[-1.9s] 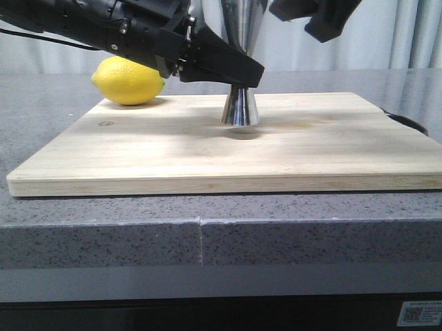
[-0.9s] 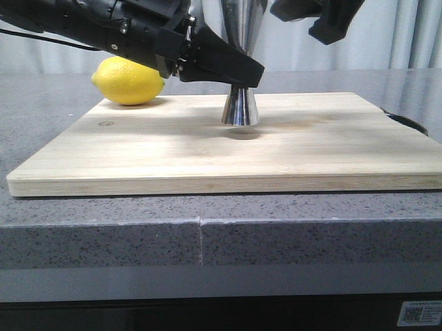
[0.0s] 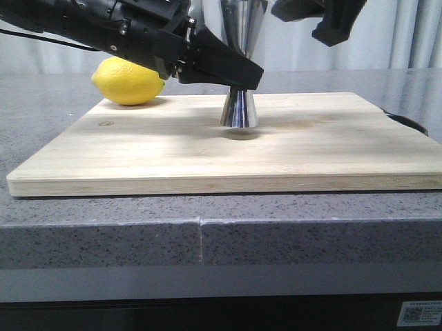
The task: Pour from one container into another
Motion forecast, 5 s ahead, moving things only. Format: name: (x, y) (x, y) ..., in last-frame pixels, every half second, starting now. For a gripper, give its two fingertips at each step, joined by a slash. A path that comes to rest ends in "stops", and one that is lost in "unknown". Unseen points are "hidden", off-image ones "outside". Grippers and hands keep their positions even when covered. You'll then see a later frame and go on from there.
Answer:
robot's right gripper: (275, 10)/outside (275, 10)/outside (276, 10)/outside (276, 11)/outside (277, 11)/outside (277, 11)/outside (278, 12)/outside outside outside stops

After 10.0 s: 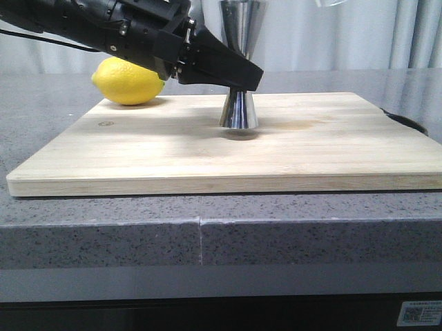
small clear glass beaker: (329, 0) hidden (330, 24) (333, 49) (324, 79) (319, 83) (325, 86) (327, 87) stops
robot's right gripper: outside outside (315, 28)/(340, 17) (315, 56)/(339, 47) (304, 86)/(327, 78) (301, 89)/(324, 80) (309, 93)/(332, 85) (308, 93)/(331, 86) (309, 95)/(332, 87) (309, 95)/(332, 87) (312, 105)/(336, 96)

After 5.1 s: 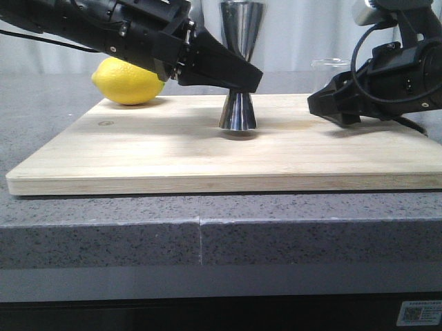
steel double-cone jigger: (240, 64) (240, 64) (240, 64) (240, 64) (240, 64) (240, 64) (239, 64) (230, 62) (209, 59) (200, 58) (198, 58)
robot's left gripper: (257, 80)/(259, 80) (257, 80)/(259, 80) (257, 80)/(259, 80) (257, 80)/(259, 80) (257, 80)/(259, 80) (257, 80)/(259, 80) (257, 80)/(259, 80) (243, 77)/(244, 78) (223, 73)/(224, 74) (212, 72)/(213, 72) (212, 72)/(213, 73)
robot's right gripper: (312, 105)/(336, 96) (312, 105)/(336, 96) (313, 96)/(338, 88) (316, 96)/(344, 87) (325, 102)/(355, 93) (337, 88)/(369, 79) (360, 44)/(396, 35) (374, 6)/outside (375, 11)/(414, 2) stops

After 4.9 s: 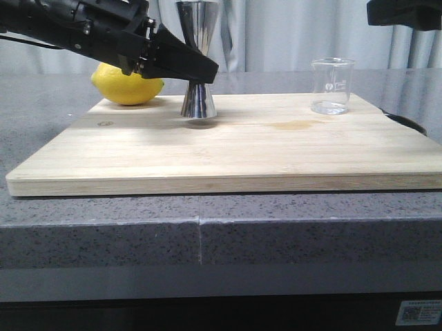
steel double-cone jigger: (198, 58) (198, 58) (198, 58) (199, 61) (199, 65) (200, 68) stops
robot's left gripper: (212, 72)/(213, 73) (212, 72)/(213, 73) (212, 72)/(213, 73) (212, 72)/(213, 74) (213, 78)/(214, 79) (214, 80)/(215, 82) stops

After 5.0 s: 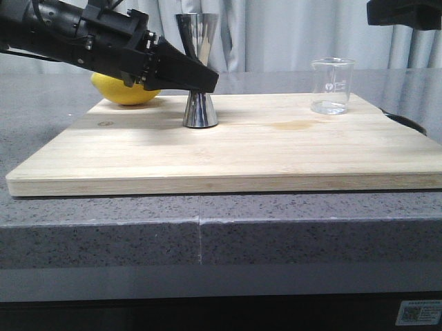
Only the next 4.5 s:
robot's left gripper: (214, 83)/(215, 84) (214, 83)/(215, 84) (214, 83)/(215, 85) (214, 83)/(215, 85) (214, 84)/(215, 86) (212, 89)/(213, 92) (211, 91)/(213, 94) (211, 92)/(213, 95) (201, 97)/(204, 98) (201, 96)/(204, 97)

